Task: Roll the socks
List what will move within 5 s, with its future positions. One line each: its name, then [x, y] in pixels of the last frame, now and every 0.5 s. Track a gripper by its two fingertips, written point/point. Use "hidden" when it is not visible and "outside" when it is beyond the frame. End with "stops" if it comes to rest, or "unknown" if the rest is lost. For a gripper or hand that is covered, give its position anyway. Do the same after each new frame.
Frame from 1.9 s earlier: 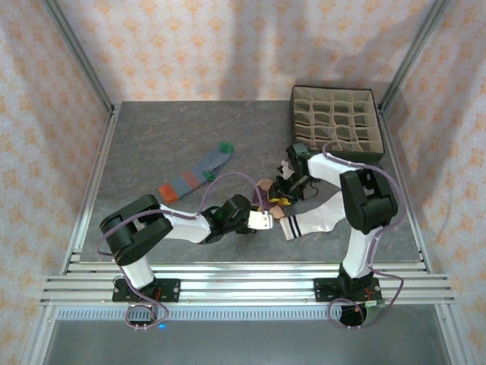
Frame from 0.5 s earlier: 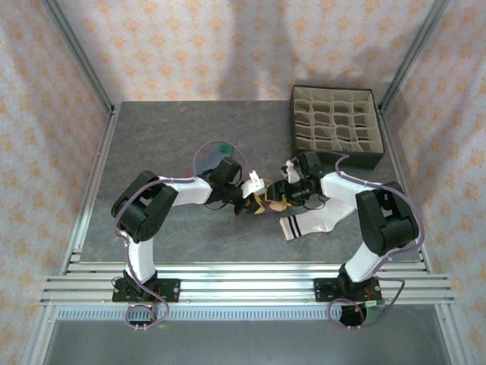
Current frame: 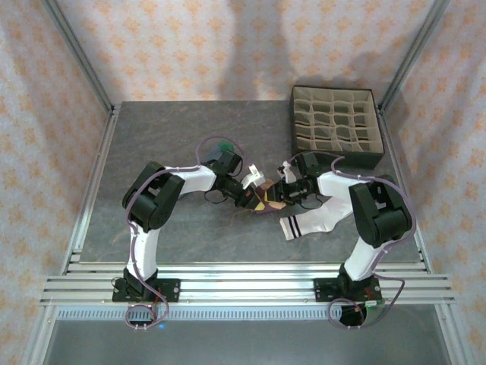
robot's left gripper: [262, 206]/[262, 206] [250, 202]/[253, 208] [257, 202]/[259, 217] [264, 204]/[264, 204] [263, 208]/[263, 208] [265, 217]/[265, 217] [263, 212]/[263, 212] [262, 206]/[262, 206] [261, 202]/[261, 202] [258, 200]/[260, 202] [243, 197]/[248, 208]
robot's right gripper: [266, 199]/[271, 201] [268, 198]/[269, 199] [269, 199]/[270, 199] [269, 198]/[273, 200] [276, 187]/[288, 191] [273, 197]/[276, 199] [266, 192]/[275, 196] [272, 192]/[285, 196] [271, 195]/[284, 199] [271, 197]/[276, 198] [272, 197]/[273, 197]

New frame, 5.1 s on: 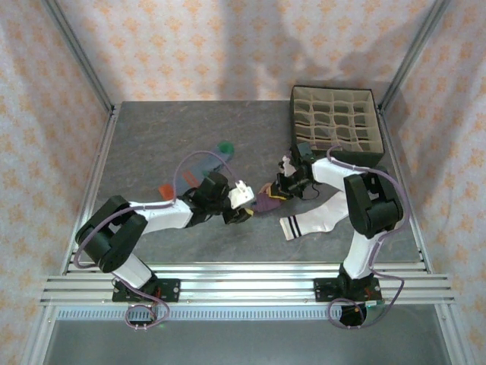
robot's left gripper: [246, 199]/[251, 211] [262, 198]/[265, 213] [265, 203]/[265, 203] [265, 205]/[265, 205] [265, 207]/[265, 207] [265, 206]/[265, 206] [264, 210]/[264, 210] [265, 207]/[265, 207] [266, 204]/[266, 204] [263, 202]/[263, 202] [262, 201]/[262, 201]
robot's right gripper: [271, 197]/[273, 197] [271, 197]/[274, 197] [275, 193]/[287, 198] [276, 191]/[285, 195] [271, 189]/[282, 195] [264, 187]/[275, 193] [278, 179]/[289, 182] [289, 194]/[298, 195] [290, 188]/[305, 181] [279, 209]/[286, 191] [273, 208]/[274, 189]

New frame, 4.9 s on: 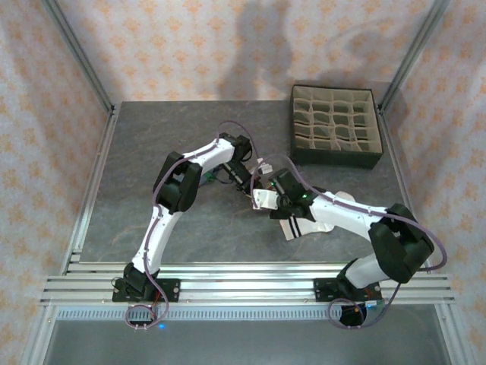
purple sock: [265, 195] [258, 188] [255, 181] [253, 173] [251, 166] [248, 162] [248, 162] [250, 163] [250, 162] [245, 157] [236, 151]
green divided organizer box: [336, 126] [336, 126] [336, 126] [336, 126] [336, 126] [336, 126] [336, 126] [336, 126] [336, 126] [333, 127] [317, 135]
robot's left gripper: [262, 201]/[262, 201] [260, 200]/[260, 200] [255, 199]/[257, 198] [236, 182]/[244, 185] [228, 160]/[238, 171] [242, 161]/[249, 178] [251, 162]/[251, 178] [250, 173]/[250, 173] [246, 169]/[246, 170] [242, 163]/[242, 163] [233, 159]/[233, 159]
robot's right gripper: [274, 209]/[275, 190] [270, 205]/[269, 187] [267, 196]/[267, 195] [255, 192]/[255, 189] [261, 174]/[263, 172] [253, 170]/[254, 168] [254, 175]/[254, 174] [257, 177]/[254, 173] [277, 156]/[286, 149] [290, 139]/[304, 138] [257, 156]/[269, 155]

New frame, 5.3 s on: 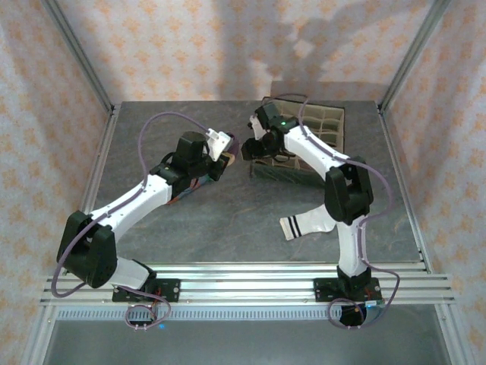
purple sock: [230, 148] [276, 142] [295, 141] [291, 143] [283, 144] [281, 146] [284, 147] [285, 151] [286, 151] [284, 152] [282, 153]
robot's left gripper: [227, 156]/[227, 156] [271, 140]/[271, 140] [292, 146]/[293, 147] [284, 149]/[284, 150] [277, 150]/[278, 150] [276, 151]/[276, 152] [278, 152]/[278, 152] [276, 157]/[278, 160] [274, 152]/[280, 162] [270, 142]/[277, 153] [266, 140]/[273, 149]
robot's right gripper: [246, 156]/[258, 154] [300, 138]/[313, 140] [312, 149]/[320, 151] [314, 155]/[322, 157] [314, 155]/[322, 157] [314, 156]/[322, 158] [314, 155]/[321, 157] [312, 155]/[319, 157] [312, 154]/[318, 156] [310, 149]/[317, 151] [307, 140]/[314, 142]

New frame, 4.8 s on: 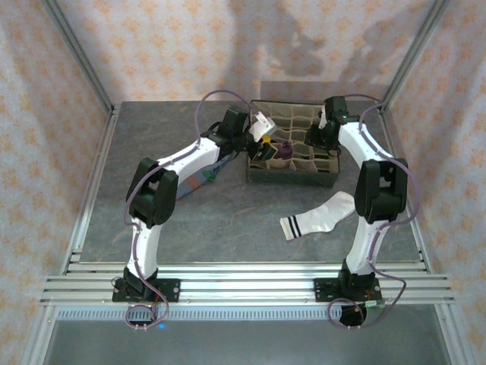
purple sock: [283, 153] [282, 154] [281, 154] [281, 154] [281, 157] [279, 162] [275, 166] [276, 167] [297, 152] stops
blue sock with orange cuff: [197, 174] [197, 174] [197, 174] [197, 174] [203, 176] [219, 181] [222, 182] [222, 182] [222, 182] [224, 182] [226, 182]
green divided organizer box: [292, 143] [292, 143] [292, 143] [292, 143] [290, 145] [287, 151] [283, 156] [286, 155] [303, 139] stops
robot's left gripper: [269, 140]/[276, 150] [258, 138]/[265, 146] [235, 145]/[244, 152] [194, 149]/[205, 151] [176, 177]/[185, 176] [208, 195]/[216, 194] [190, 193]/[200, 190] [168, 215]/[178, 211] [169, 218]/[179, 215] stops
robot's right gripper: [308, 142]/[317, 144] [288, 141]/[291, 141] [281, 149]/[282, 149] [281, 138]/[285, 138] [256, 157]/[263, 156] [252, 180]/[259, 178] [243, 187]/[252, 182] [229, 194]/[235, 190] [249, 184]/[256, 179] [219, 216]/[224, 205] [217, 221]/[219, 213]

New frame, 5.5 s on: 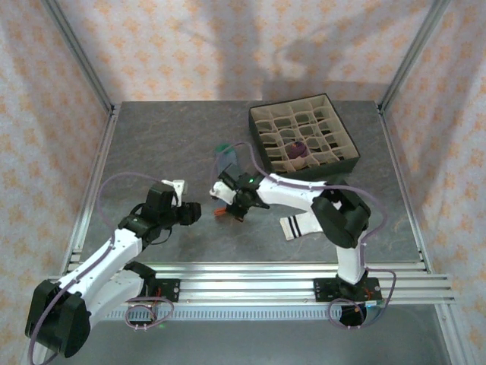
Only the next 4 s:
blue sock with orange cuff: [229, 182] [232, 185] [236, 188] [238, 190] [238, 189] [238, 188] stops
robot's left gripper: [186, 207]/[198, 208] [222, 201]/[231, 212] [235, 209]/[242, 219] [238, 212]/[243, 221] [242, 216]/[242, 216] [239, 216]/[239, 216] [233, 211]/[233, 211] [230, 210]/[233, 212] [231, 197]/[236, 204]
robot's right gripper: [233, 211]/[233, 211] [246, 215]/[247, 214] [249, 224]/[249, 224] [251, 221]/[251, 221] [250, 221]/[254, 219] [253, 204]/[260, 201] [248, 208]/[255, 205] [249, 210]/[251, 209] [250, 209]/[251, 209]

